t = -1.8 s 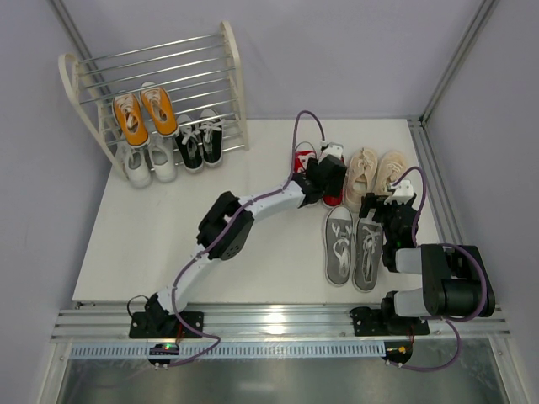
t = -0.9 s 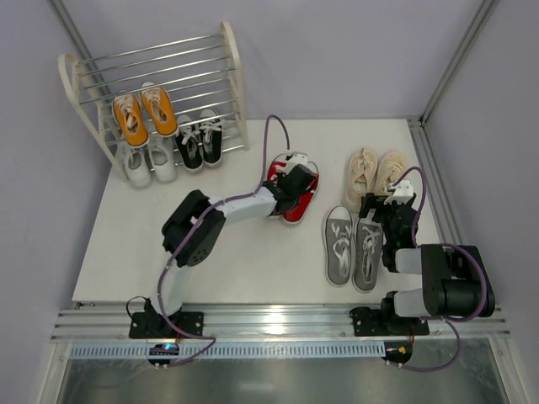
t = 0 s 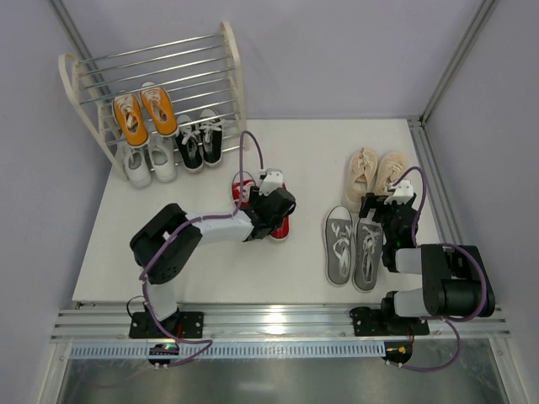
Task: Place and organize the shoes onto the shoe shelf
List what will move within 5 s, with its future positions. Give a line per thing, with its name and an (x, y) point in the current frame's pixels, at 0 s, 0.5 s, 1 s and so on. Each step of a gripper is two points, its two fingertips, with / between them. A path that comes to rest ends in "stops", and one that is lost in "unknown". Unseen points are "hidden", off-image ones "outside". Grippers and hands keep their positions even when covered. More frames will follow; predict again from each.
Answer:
red sneaker, left of pair: (245, 205) (242, 203) (215, 162) (198, 130) (191, 108) (183, 99) (183, 100) (183, 103) (185, 105) stops
red sneaker, right of pair: (278, 207) (270, 206) (249, 165) (234, 132) (226, 109) (217, 101) (218, 100) (219, 101) stops
robot's left gripper: (256, 204)/(271, 206) (261, 205)/(262, 205) (239, 165)/(240, 165) (215, 130)/(215, 130) (212, 110)/(213, 110) (201, 99)/(201, 99) (197, 97)/(211, 95) (191, 100)/(215, 96) (174, 73)/(202, 66) (193, 91)/(220, 86) (248, 145)/(273, 146)

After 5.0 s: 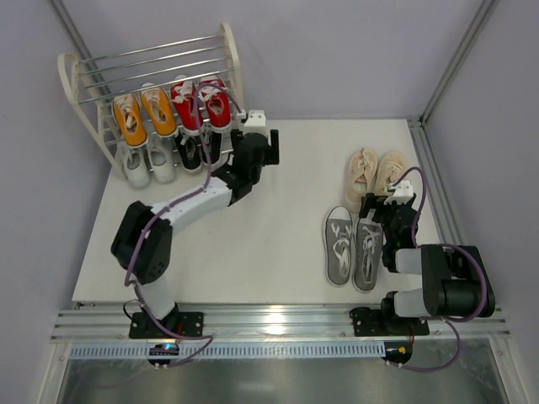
red sneaker, left of pair: (187, 105) (187, 105) (187, 105) (188, 114) (216, 126) (230, 130) stops
red sneaker, right of pair: (216, 104) (215, 104) (214, 104) (215, 113) (245, 126) (260, 130) stops
grey sneaker, left of pair: (339, 246) (339, 246) (339, 246) (339, 246) (339, 246) (339, 246) (339, 246) (339, 246) (339, 246) (339, 246) (309, 248)
grey sneaker, right of pair: (368, 252) (368, 252) (368, 252) (368, 252) (368, 252) (368, 252) (368, 252) (368, 252) (368, 252) (368, 252) (337, 249)
cream shoe rack with metal rods: (157, 104) (157, 104) (157, 104) (155, 109) (185, 118) (203, 122) (208, 123) stops
orange sneaker, left of pair: (129, 120) (129, 120) (129, 120) (128, 123) (155, 135) (170, 140) (174, 141) stops
orange sneaker, right of pair: (157, 110) (157, 110) (157, 110) (159, 116) (186, 128) (201, 133) (205, 134) stops
white sneaker, left of pair: (135, 161) (135, 161) (135, 161) (132, 163) (156, 176) (170, 181) stops
white sneaker, right of pair: (161, 155) (161, 155) (161, 155) (159, 160) (183, 173) (197, 178) stops
black sneaker, left of pair: (189, 144) (189, 144) (189, 144) (187, 152) (212, 166) (226, 171) (231, 172) stops
black sneaker, right of pair: (211, 138) (211, 138) (211, 138) (211, 149) (237, 163) (251, 167) stops
robot's left gripper: (248, 145)/(273, 146) (247, 145)/(270, 145) (242, 123)/(244, 123) (242, 138)/(245, 138) (263, 150)/(266, 150) (285, 153)/(299, 154) (287, 165)/(317, 171) (267, 191)/(299, 200) (234, 211)/(263, 219) (220, 223)/(248, 229) (209, 226)/(239, 231)
robot's right gripper: (363, 197)/(391, 196) (363, 197)/(391, 196) (363, 197)/(391, 196) (363, 197)/(391, 196) (363, 197)/(391, 196) (363, 197)/(391, 196) (363, 197)/(391, 196) (361, 194)/(389, 195) (353, 211)/(378, 222) (340, 249)/(369, 259) (325, 251)/(328, 251)

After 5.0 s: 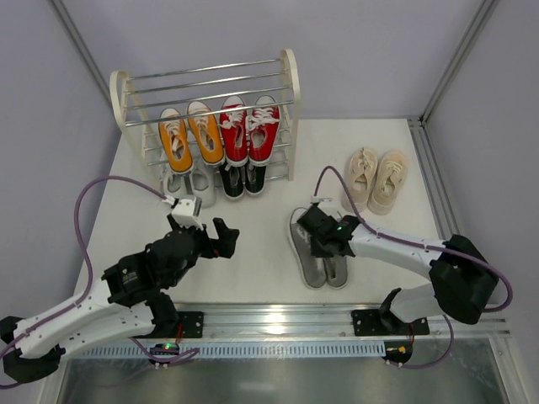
grey sneaker, left of pair: (307, 248) (246, 242) (247, 242) (247, 242) (247, 242) (247, 241) (256, 194) (186, 90) (147, 77) (141, 85) (141, 88)
grey sneaker, right of pair: (334, 248) (277, 243) (275, 246) (275, 247) (275, 247) (274, 247) (290, 206) (228, 92) (184, 75) (176, 84) (177, 86)
robot's left gripper: (207, 226)/(238, 230) (195, 233)/(226, 233) (225, 240)/(255, 243) (249, 248)/(277, 257) (260, 250)/(267, 252) (260, 244)/(261, 245) (278, 225)/(279, 225) (204, 81)/(205, 82) (156, 86)/(158, 85) (157, 88)/(159, 88) (151, 82)/(165, 79)
robot's right gripper: (316, 252)/(319, 252) (246, 242)/(264, 241) (285, 225)/(314, 227) (326, 233)/(356, 237) (330, 237)/(361, 242) (333, 239)/(364, 244) (337, 240)/(367, 245) (336, 240)/(367, 243) (331, 238)/(362, 239) (322, 238)/(353, 237) (324, 235)/(355, 235)

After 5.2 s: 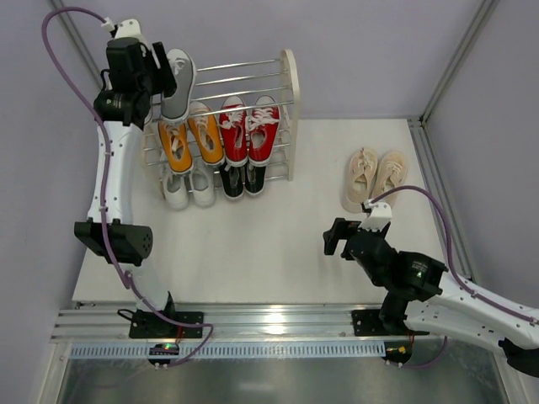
beige sneaker, left of pair: (360, 179) (360, 179) (360, 179) (356, 182) (330, 204) (285, 238) (268, 251) (268, 251) (267, 251) (262, 252) (258, 253)
beige sneaker, right of pair: (388, 183) (388, 183) (388, 183) (385, 186) (360, 215) (330, 243) (311, 251) (311, 251) (310, 251) (294, 253) (289, 255)
robot's left gripper: (142, 80)/(169, 73) (122, 54)/(161, 43) (230, 160)/(262, 167) (216, 190)/(246, 196) (218, 196)/(248, 200) (218, 206)/(247, 208) (216, 219)/(245, 221) (235, 236)/(235, 236) (242, 241)/(243, 241) stops
robot's right gripper: (325, 234)/(356, 234) (351, 215)/(381, 223) (367, 173)/(395, 183) (361, 191)/(387, 197) (341, 219)/(342, 219) (302, 263)/(303, 263) (273, 257)/(300, 252) (361, 250)/(362, 250) (335, 243)/(336, 243) (318, 245)/(319, 246) (310, 250)/(311, 250)

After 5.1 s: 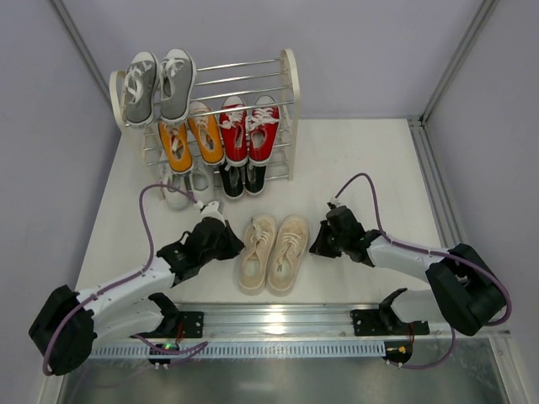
robot's left gripper: (242, 244)/(242, 244) (232, 278)/(232, 278) (246, 294)/(246, 293) (251, 293)/(251, 293) (243, 278)/(243, 278) (237, 252)/(256, 251) (256, 242)/(278, 248) (262, 250)/(285, 256) (255, 247)/(281, 253) (264, 260)/(289, 268) (269, 260)/(271, 260)

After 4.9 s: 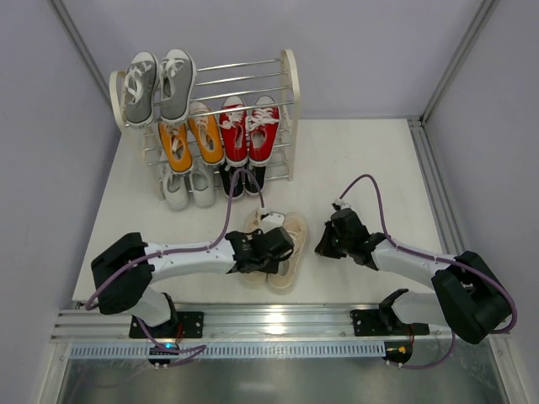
beige sneaker, left of pair: (257, 247) (259, 240) (257, 241) (262, 197) (236, 87) (207, 71) (211, 72) (216, 76) stops
beige sneaker, right of pair: (287, 252) (290, 248) (286, 250) (294, 208) (282, 90) (251, 71) (253, 72) (255, 76) stops
robot's left gripper: (266, 261)/(274, 263) (270, 248)/(286, 251) (275, 246)/(276, 246) (283, 219)/(284, 220) (258, 91)/(259, 91) (235, 82)/(236, 82) (235, 77)/(236, 77) (228, 57)/(250, 54) (213, 47)/(248, 43) (191, 157)/(227, 155) (177, 184)/(210, 178)
robot's right gripper: (317, 250)/(317, 250) (317, 251)/(318, 251) (319, 252)/(319, 252) (322, 254)/(323, 254) (326, 253)/(326, 253) (328, 254)/(329, 254) (328, 252)/(329, 252) (328, 250)/(329, 250) (327, 249)/(328, 249) (314, 241)/(335, 240) (315, 238)/(336, 237)

